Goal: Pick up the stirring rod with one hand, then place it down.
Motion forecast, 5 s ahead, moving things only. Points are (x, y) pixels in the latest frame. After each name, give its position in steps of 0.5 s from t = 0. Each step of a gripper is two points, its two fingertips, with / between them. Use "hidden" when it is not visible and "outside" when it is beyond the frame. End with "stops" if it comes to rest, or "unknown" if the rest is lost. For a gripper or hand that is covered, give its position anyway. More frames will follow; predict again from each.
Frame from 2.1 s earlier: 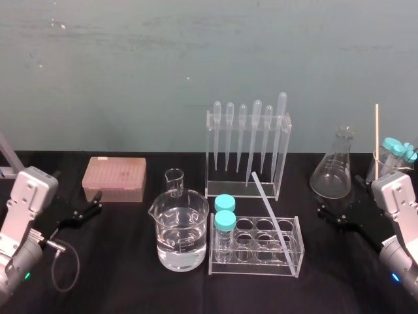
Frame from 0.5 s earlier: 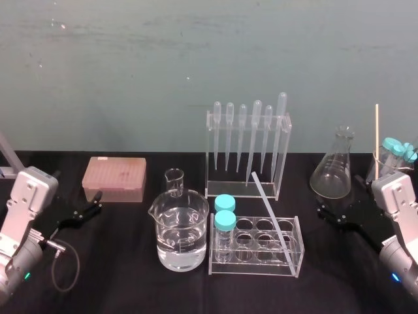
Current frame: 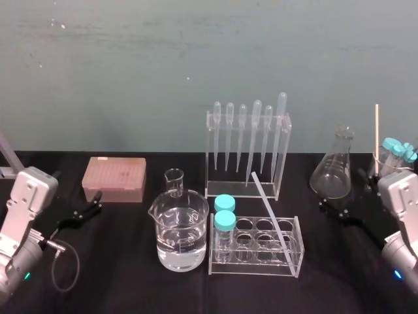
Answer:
translucent white stirring rod: (274, 223) (274, 223) (274, 223) (274, 223) (274, 223) (274, 223) (276, 222) (278, 219) (282, 192) (290, 156) (296, 157)
robot's right gripper: (319, 188)/(356, 170) (304, 164)/(343, 139) (257, 189)/(283, 166) (246, 203)/(269, 185) (247, 202)/(270, 185) (249, 200)/(267, 186) (256, 196)/(263, 191) (260, 195)/(262, 193) (263, 170)/(265, 168) (286, 106)/(288, 105) (290, 129)/(293, 127)

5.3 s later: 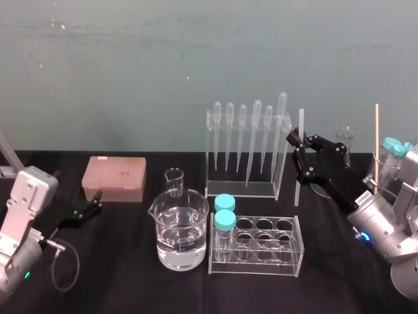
translucent white stirring rod: (299, 158) (299, 157) (299, 157) (299, 157) (299, 157) (299, 157) (299, 157) (299, 157) (299, 157) (298, 157) (290, 173)
robot's right gripper: (290, 132)/(293, 130) (290, 131)/(293, 129) (290, 131)/(292, 129) (290, 131)/(292, 129) (290, 131)/(292, 129) (290, 131)/(292, 129) (290, 131)/(292, 129) (290, 131)/(292, 129) (290, 131)/(292, 129) (288, 130)/(291, 128) (277, 146)/(280, 144)

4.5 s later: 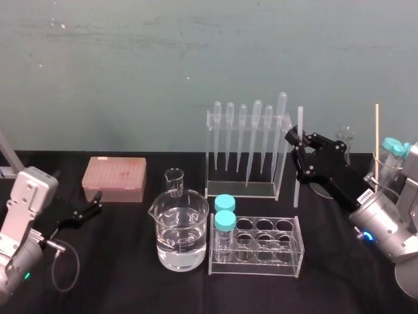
translucent white stirring rod: (298, 157) (290, 173) (283, 184) (280, 191) (276, 200) (273, 210) (272, 216) (274, 218) (276, 222) stops
robot's right gripper: (288, 130)/(291, 128) (277, 146)/(280, 144) (269, 158)/(272, 156) (266, 163)/(269, 161) (258, 174)/(261, 172) (247, 188)/(249, 186) (247, 189)/(249, 187) (241, 192)/(251, 182) (236, 197)/(255, 177) (254, 153)/(283, 130) (298, 179)/(330, 165)

